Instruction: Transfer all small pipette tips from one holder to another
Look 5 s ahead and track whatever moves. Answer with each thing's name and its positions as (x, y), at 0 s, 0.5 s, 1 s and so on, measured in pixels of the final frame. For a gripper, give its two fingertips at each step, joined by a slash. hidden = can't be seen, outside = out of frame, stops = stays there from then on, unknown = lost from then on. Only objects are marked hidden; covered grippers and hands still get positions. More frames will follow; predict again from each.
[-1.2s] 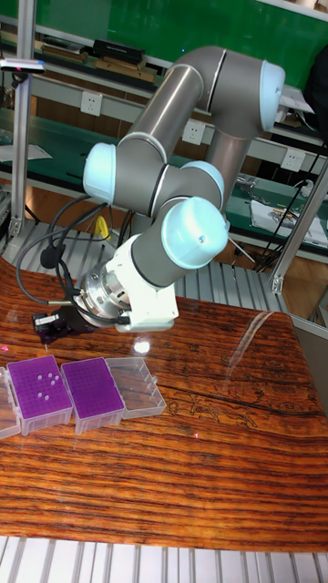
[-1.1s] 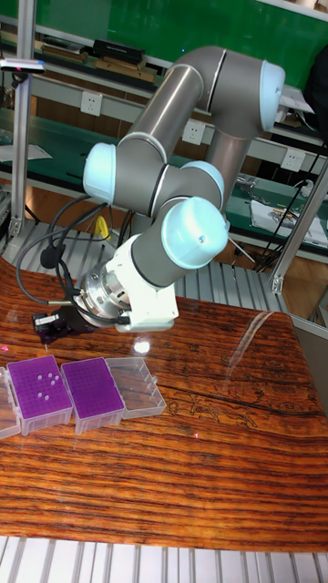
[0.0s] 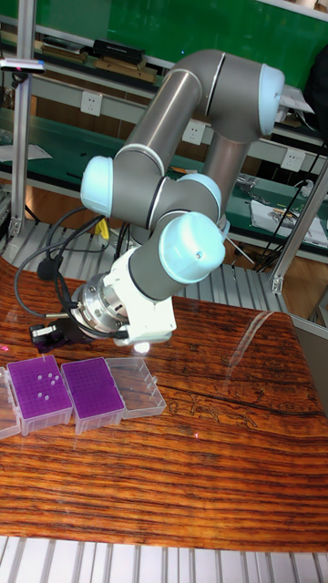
small clear pipette tip: (43, 357) (43, 361) (43, 366) (43, 371) (44, 372) (44, 373) (45, 373) hidden hidden hidden hidden
black two-finger gripper: (40, 351)/(44, 353) (40, 356)/(44, 358) (40, 361)/(44, 363) (41, 366)/(44, 367) (41, 367)/(44, 368) (42, 368)/(45, 370) (48, 374)/(52, 376) (64, 388)/(68, 390) (73, 392)/(76, 393) (78, 386)/(81, 388) (93, 400)/(97, 401)

